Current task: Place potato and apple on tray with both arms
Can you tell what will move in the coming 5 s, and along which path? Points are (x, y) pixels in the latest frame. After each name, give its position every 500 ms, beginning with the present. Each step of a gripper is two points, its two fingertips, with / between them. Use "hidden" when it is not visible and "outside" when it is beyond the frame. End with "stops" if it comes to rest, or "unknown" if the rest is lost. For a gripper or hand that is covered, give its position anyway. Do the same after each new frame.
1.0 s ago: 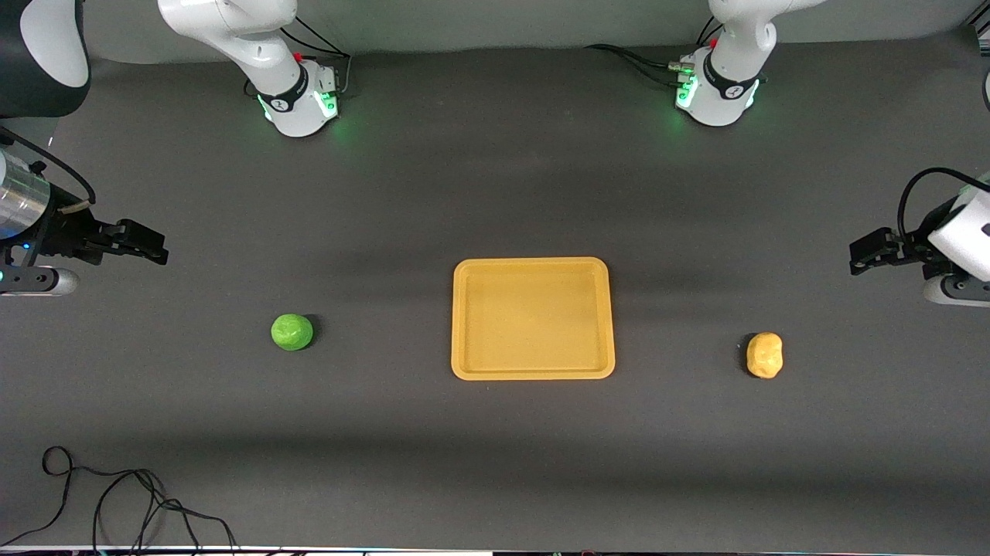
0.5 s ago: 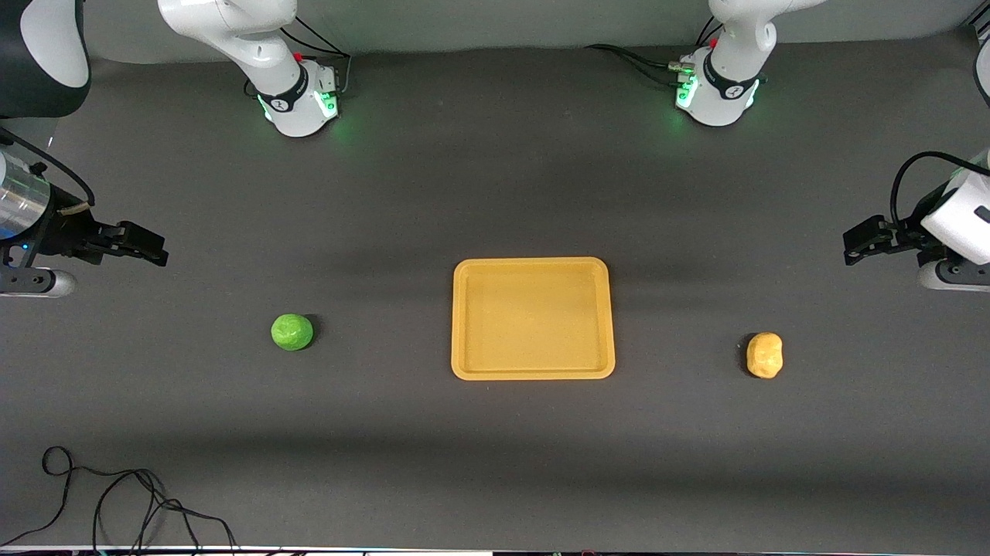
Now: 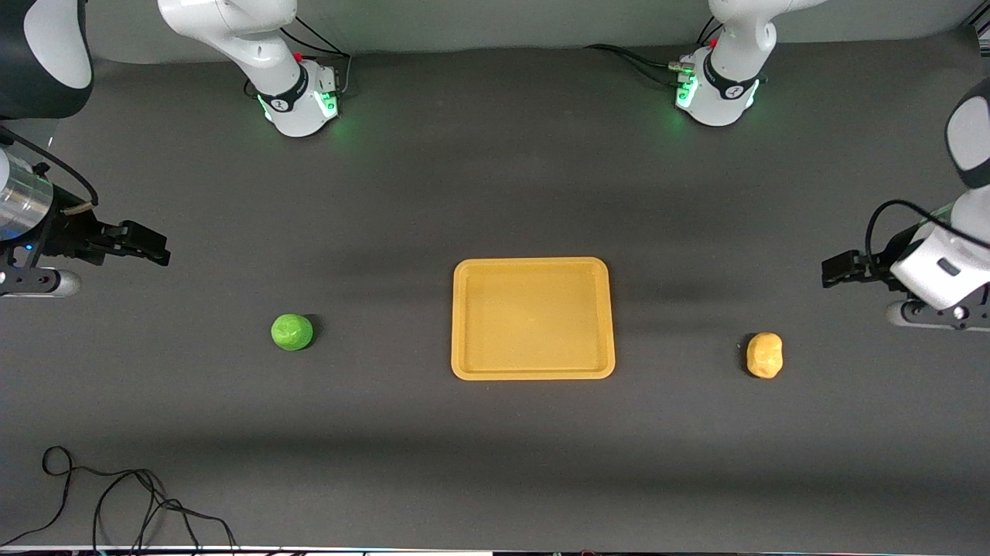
green apple: (291, 330) (291, 330) (291, 330) (291, 330) (293, 330) (287, 329) (266, 324) (281, 323) (350, 324) (457, 324) (507, 318)
yellow potato: (764, 354) (764, 354) (764, 354) (764, 354) (765, 350) (726, 340) (628, 326) (589, 323) stops
robot's left gripper: (827, 283)/(888, 286) (801, 337)/(854, 340) (762, 358)/(807, 361) (752, 355)/(795, 357) (759, 358)/(787, 359) (724, 339)/(754, 337) (598, 323)/(626, 319) (580, 322)/(606, 318) (572, 323)/(613, 318) (632, 341)/(678, 334) (781, 307)/(841, 301)
robot's right gripper: (108, 260)/(167, 260) (144, 290)/(199, 289) (211, 317)/(256, 318) (272, 332)/(312, 335) (270, 333)/(311, 336) (278, 333)/(313, 335) (255, 329)/(289, 332) (263, 322)/(300, 326) (330, 321)/(364, 330) (440, 318)/(472, 331) (492, 315)/(522, 326)

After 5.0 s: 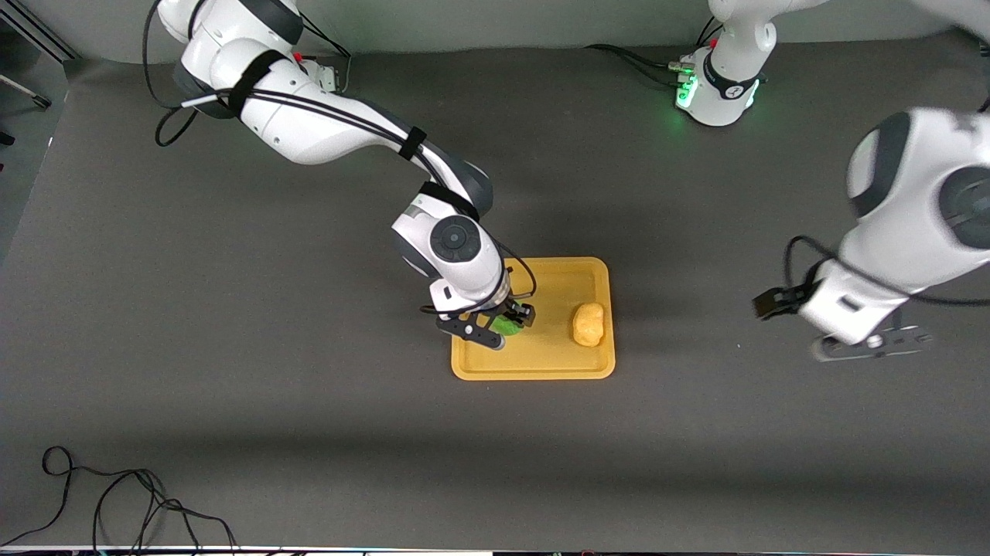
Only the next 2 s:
robot's left gripper: (770, 313)/(829, 306) (888, 247)/(959, 244) (891, 253)/(963, 249) (905, 243)/(977, 237) (889, 221)/(959, 216)
robot's right gripper: (491, 313)/(521, 324) (502, 317)/(531, 328) (478, 319)/(517, 335) (354, 316)/(406, 321) (166, 288)/(220, 302)

